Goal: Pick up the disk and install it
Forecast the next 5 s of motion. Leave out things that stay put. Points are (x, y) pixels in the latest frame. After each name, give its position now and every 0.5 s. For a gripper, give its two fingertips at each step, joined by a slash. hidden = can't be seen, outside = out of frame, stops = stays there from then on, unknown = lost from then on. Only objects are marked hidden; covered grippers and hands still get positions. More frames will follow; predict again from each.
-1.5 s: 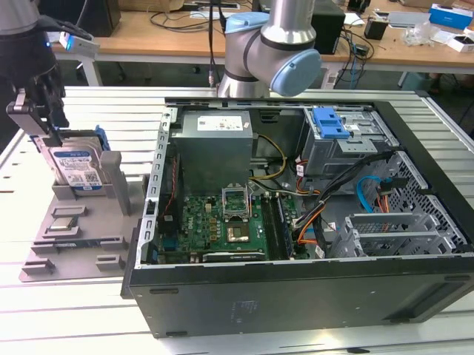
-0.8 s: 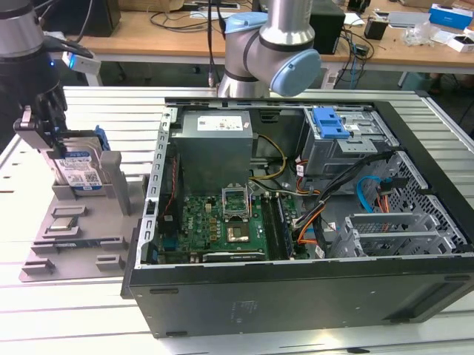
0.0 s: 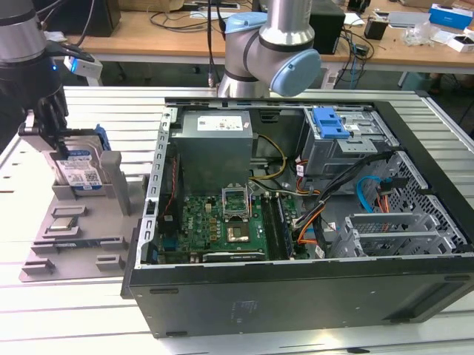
hard disk in blue caddy: (77, 161) (77, 160) (78, 159) (78, 158) (78, 158) (77, 153) (75, 148) (74, 142) (72, 137) (71, 132) (69, 124)
gripper: (64, 145)/(59, 162) (64, 148)/(61, 159) (64, 148)/(61, 159) (64, 148)/(61, 159) (63, 147)/(60, 158) (61, 141)/(58, 152) (59, 133)/(55, 144) (57, 129)/(54, 140) (55, 124)/(52, 134) (53, 118)/(50, 129) (51, 111)/(47, 122)

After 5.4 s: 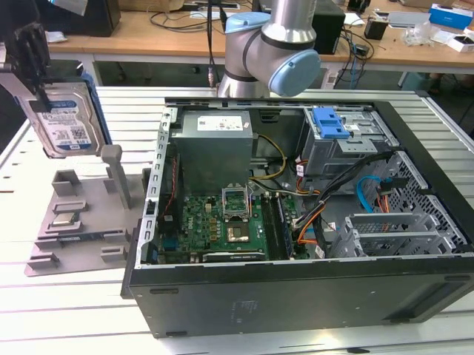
hard disk in blue caddy: (67, 117) (64, 110) (61, 103) (57, 93) (53, 82) (49, 69) (45, 57) (42, 46) (39, 34) (38, 25) (48, 26)
gripper: (47, 101)/(43, 112) (44, 94)/(39, 104) (40, 85)/(35, 95) (37, 76)/(32, 86) (32, 65)/(27, 75) (28, 55)/(22, 64) (23, 40)/(17, 50) (19, 31)/(13, 40) (13, 16)/(7, 25) (11, 10)/(4, 18) (16, 10)/(9, 19)

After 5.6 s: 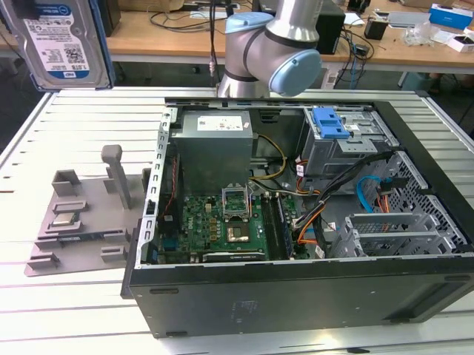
hard disk in blue caddy: (59, 27) (79, 27) (95, 28) (112, 28) (129, 29) (146, 29) (164, 30) (186, 30) (202, 31) (221, 32) (244, 33)
gripper: (41, 11)/(36, 19) (62, 11)/(58, 20) (79, 12)/(76, 20) (93, 12)/(90, 21) (111, 13)/(108, 22) (134, 14)/(133, 22) (152, 14)/(151, 23) (170, 15)/(171, 23) (186, 15)/(187, 24) (203, 16)/(206, 24) (226, 17)/(229, 25)

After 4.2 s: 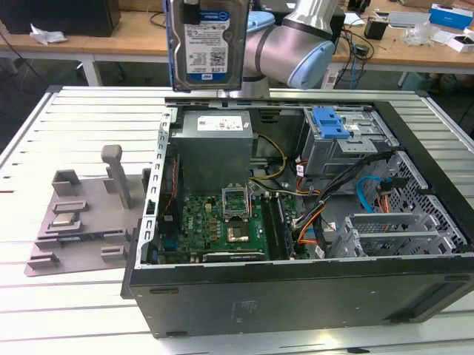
hard disk in blue caddy: (208, 31) (230, 32) (246, 34) (251, 36) (257, 39) (262, 42) (264, 50) (266, 57) (268, 65) (271, 78) (274, 88)
gripper: (192, 16)/(194, 24) (210, 16)/(212, 24) (235, 17)/(238, 25) (244, 17)/(247, 26) (244, 20)/(247, 29) (245, 27)/(248, 36) (247, 34)/(250, 43) (248, 41)/(251, 52) (250, 48)/(253, 59) (253, 60)/(256, 72) (255, 70)/(258, 83)

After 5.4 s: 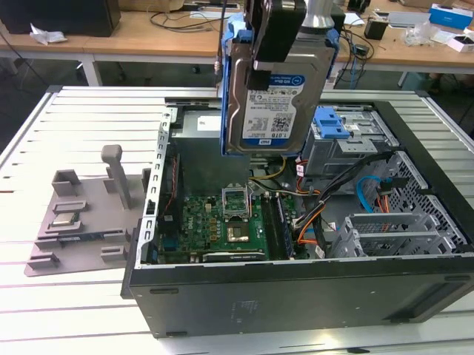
hard disk in blue caddy: (276, 95) (279, 106) (282, 118) (286, 131) (295, 146) (318, 164) (347, 168) (379, 169) (411, 168) (437, 167) (438, 168)
gripper: (256, 76)/(260, 90) (258, 85)/(262, 100) (261, 95)/(265, 112) (264, 106)/(269, 124) (272, 126)/(277, 146) (302, 139)/(309, 161) (332, 142)/(342, 163) (372, 144)/(384, 165) (410, 139)/(424, 158) (424, 143)/(438, 162) (425, 143)/(438, 162)

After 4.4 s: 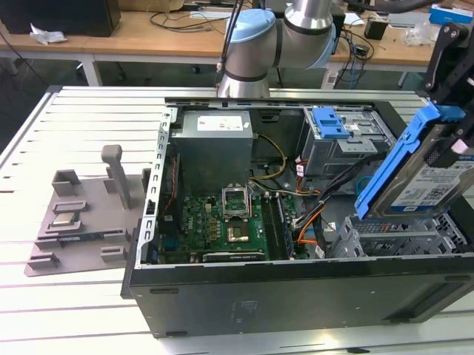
hard disk in blue caddy: (437, 167) (438, 168) (438, 169) (438, 169) (437, 172) (422, 194) (417, 201) (411, 209) (407, 214) (399, 222) (398, 224)
gripper: (423, 142)/(437, 161) (425, 143)/(438, 162) (425, 143)/(438, 162) (425, 143)/(438, 162) (424, 147)/(438, 166) (414, 162)/(426, 181) (402, 181)/(412, 199) (397, 188)/(407, 206) (394, 192)/(404, 210) stops

